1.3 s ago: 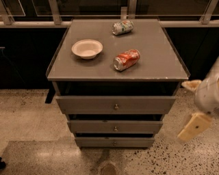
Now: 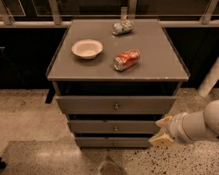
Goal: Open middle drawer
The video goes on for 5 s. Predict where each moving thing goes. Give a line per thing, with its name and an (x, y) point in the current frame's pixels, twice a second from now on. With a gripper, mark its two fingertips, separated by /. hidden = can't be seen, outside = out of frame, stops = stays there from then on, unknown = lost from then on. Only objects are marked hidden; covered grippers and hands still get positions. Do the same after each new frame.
robot gripper: (156, 123)/(149, 141) (154, 128)/(152, 135) (149, 134)/(148, 136) (142, 139)/(141, 141) (136, 145)/(135, 147) (137, 142)/(137, 144) (136, 137)/(135, 139) (135, 130)/(134, 131) (135, 125)/(134, 127) (133, 118)/(132, 120) (132, 114)/(131, 116)

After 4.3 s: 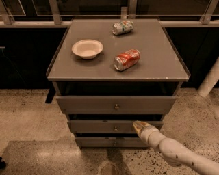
robot gripper: (134, 122)/(133, 124) (132, 114)/(131, 116) (132, 115)/(131, 116) (132, 116)/(131, 118) (134, 118)/(133, 120) (136, 120)/(135, 122) (139, 121)/(137, 123) (135, 119)/(134, 121) (133, 120)/(132, 121) (132, 120)/(131, 122) (133, 123)/(132, 124)

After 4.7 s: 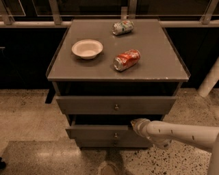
gray wooden drawer with knob: (115, 129) (114, 130) (114, 131) (114, 132) (114, 132) (114, 132) (114, 132) (114, 132) (114, 134) stops
robot gripper: (132, 121)/(131, 122) (134, 123)/(133, 125) (138, 127)/(137, 129) (139, 130)/(138, 131) (139, 129)/(137, 131) (137, 128)/(136, 130) (135, 126)/(134, 128) (135, 129)/(134, 130) (137, 132)/(136, 134) (136, 133)/(135, 135) (135, 132)/(134, 134)

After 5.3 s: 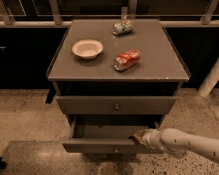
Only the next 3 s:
gray wooden drawer with knob: (114, 135) (114, 137) (114, 140) stops
robot gripper: (134, 134)/(133, 136) (134, 138)/(133, 139) (137, 143)/(136, 144) (140, 145)/(139, 147) (141, 145)/(140, 146) (145, 138)/(139, 145) (157, 131)/(133, 155)

